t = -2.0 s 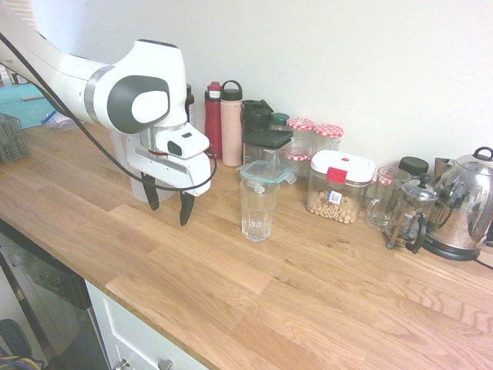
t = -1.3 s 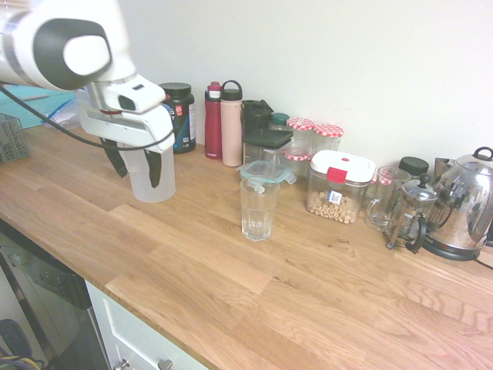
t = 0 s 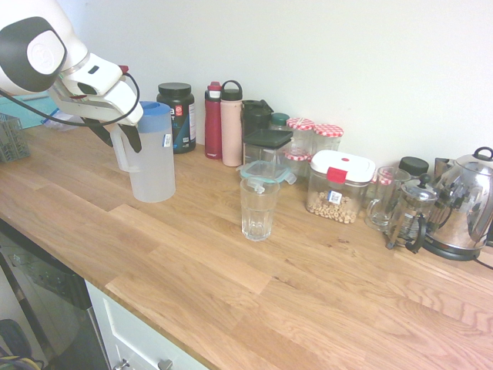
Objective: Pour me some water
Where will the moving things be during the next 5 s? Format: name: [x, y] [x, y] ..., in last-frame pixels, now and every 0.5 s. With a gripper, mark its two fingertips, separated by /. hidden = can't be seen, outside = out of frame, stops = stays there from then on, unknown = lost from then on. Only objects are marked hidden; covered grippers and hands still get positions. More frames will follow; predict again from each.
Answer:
translucent pitcher with blue lid: [148, 152] [148, 152] [147, 152] [146, 153] [140, 168] [137, 187] [157, 226] [212, 265] [241, 240] [278, 240] [291, 229]
gripper: [139, 147]/[111, 142] [131, 142]/[113, 139] [127, 144]/[121, 143] [126, 143]/[124, 143] [116, 139]/[113, 138] [103, 154]/[100, 153] [128, 194]/[125, 192] [207, 238]/[202, 237] [252, 214]/[246, 214] [286, 204]/[281, 204] [298, 188]/[294, 188]

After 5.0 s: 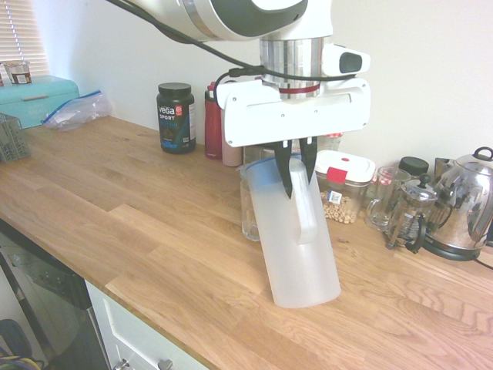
translucent pitcher with blue lid: [291, 229] [297, 218] [296, 210] [295, 201] [289, 194] [284, 184] [297, 203] [296, 191] [263, 124] [172, 112] [126, 129]
gripper: [298, 188]/[294, 188] [297, 168]/[293, 169] [286, 156]/[282, 158] [281, 146]/[278, 148] [281, 143]/[277, 144] [282, 141]/[277, 141] [288, 173]/[283, 173] [279, 183]/[274, 182] [243, 116]/[239, 114] [150, 96]/[147, 95] [99, 117]/[97, 117]

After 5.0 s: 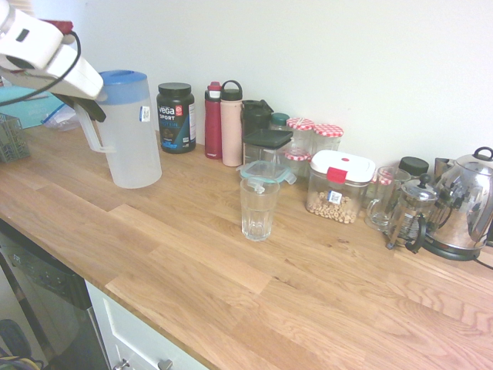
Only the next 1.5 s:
translucent pitcher with blue lid: [126, 129] [140, 148] [143, 150] [145, 151]
gripper: [99, 117]/[97, 117] [116, 139]/[114, 138] [120, 141]/[118, 140] [123, 140]/[116, 138]

